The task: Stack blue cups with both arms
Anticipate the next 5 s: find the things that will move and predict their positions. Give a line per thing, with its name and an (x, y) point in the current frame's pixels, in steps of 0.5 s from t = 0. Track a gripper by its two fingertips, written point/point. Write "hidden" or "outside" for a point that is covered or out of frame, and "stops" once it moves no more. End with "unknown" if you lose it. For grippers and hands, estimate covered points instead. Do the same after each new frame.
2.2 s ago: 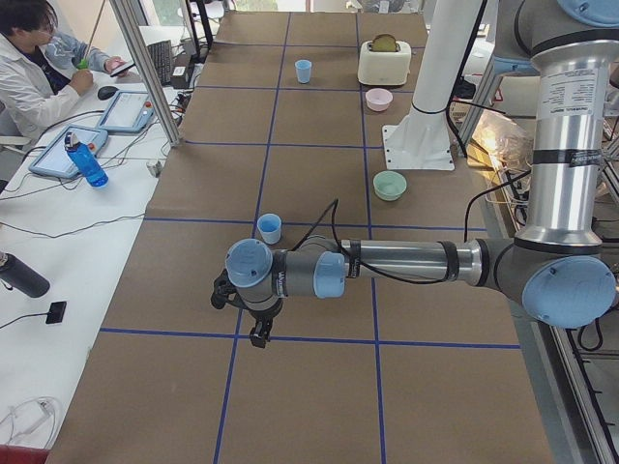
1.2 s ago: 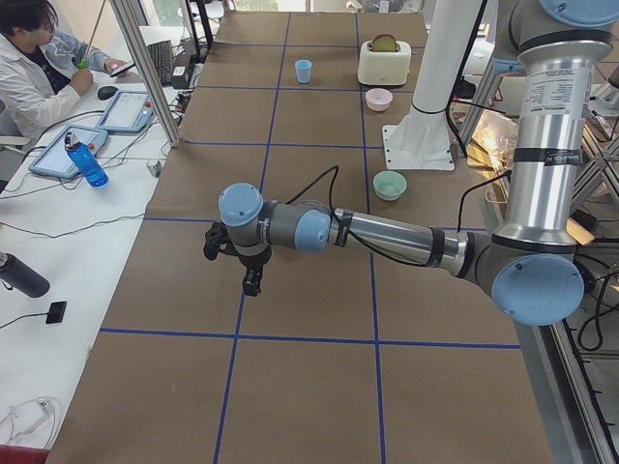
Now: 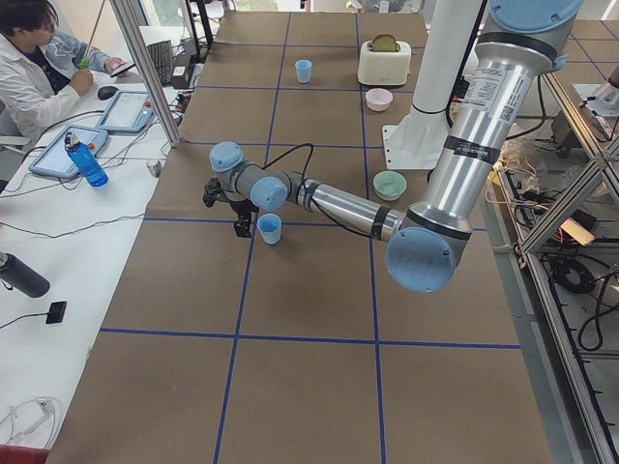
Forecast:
light blue cup: (270, 228) (270, 228) (270, 228) (270, 228) (271, 228) (272, 223) (274, 201) (277, 159) (286, 136) (288, 131) (290, 132)
robot's left gripper: (249, 235)/(257, 212) (251, 239)/(258, 217) (257, 241)/(264, 220) (263, 242)/(270, 222) (266, 238)/(269, 229) (268, 231)/(268, 231) (268, 205)/(269, 204) (276, 164)/(276, 163) (288, 139)/(288, 138) (290, 132)/(290, 131) (292, 135)/(292, 134)
robot's right gripper: (301, 7)/outside (303, 10)/(298, 3) (304, 14)/(299, 6) (305, 18)/(299, 10) (305, 22)/(298, 16) (304, 31)/(298, 26) (301, 39)/(297, 35) (300, 48)/(296, 44) (300, 52)/(296, 48) (300, 53)/(296, 48) (302, 56)/(299, 52)

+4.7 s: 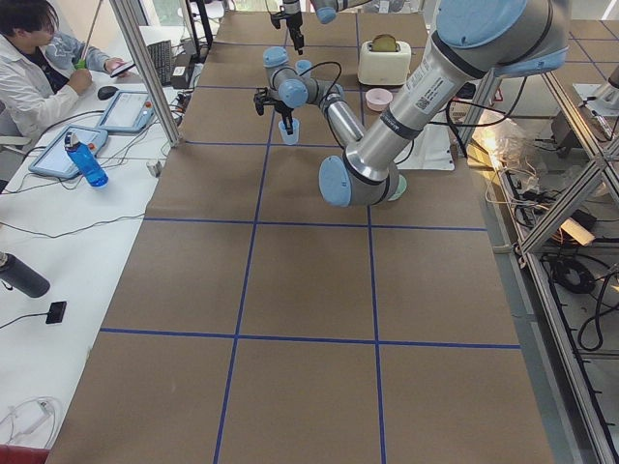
robot's left gripper: (290, 133)/(290, 133) (292, 135)/(292, 135) (293, 137)/(293, 137) (293, 138)/(293, 137) (293, 138)/(293, 137) (293, 139)/(293, 138) (293, 139)/(293, 136) (289, 135)/(288, 130) (287, 133)/(287, 128) (285, 134)/(285, 129) (273, 150)/(273, 144)
robot's right gripper: (300, 54)/(297, 49) (303, 58)/(299, 54) (302, 61)/(298, 56) (300, 63)/(296, 58) (301, 62)/(297, 58) (302, 62)/(299, 58) (303, 64)/(301, 62) (302, 65)/(301, 64) (301, 65)/(300, 64) (297, 64)/(297, 63) (290, 61)/(289, 61)

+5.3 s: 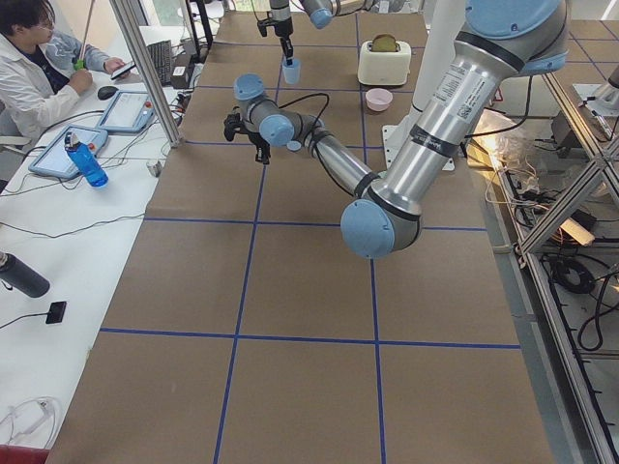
light blue cup: (291, 71) (297, 85) (297, 101) (293, 111) (291, 116) (293, 119) (294, 121) (294, 123) (293, 128) (293, 133) (293, 133)
robot's left gripper: (267, 161)/(268, 155) (265, 187)/(267, 180) (265, 207)/(268, 200) (265, 210)/(268, 203) (265, 210)/(268, 203) (265, 210)/(268, 203) (265, 210)/(268, 203) (265, 210)/(268, 203) (265, 210)/(268, 203) (259, 208)/(261, 201) (239, 220)/(246, 205)
robot's right gripper: (289, 63)/(289, 63) (295, 77)/(295, 77) (298, 93)/(298, 93) (291, 105)/(291, 104) (290, 108)/(290, 108) (292, 111)/(292, 110) (293, 113)/(293, 112) (292, 114)/(292, 114) (292, 117)/(291, 113) (281, 105)/(279, 96) (268, 58)/(265, 49)

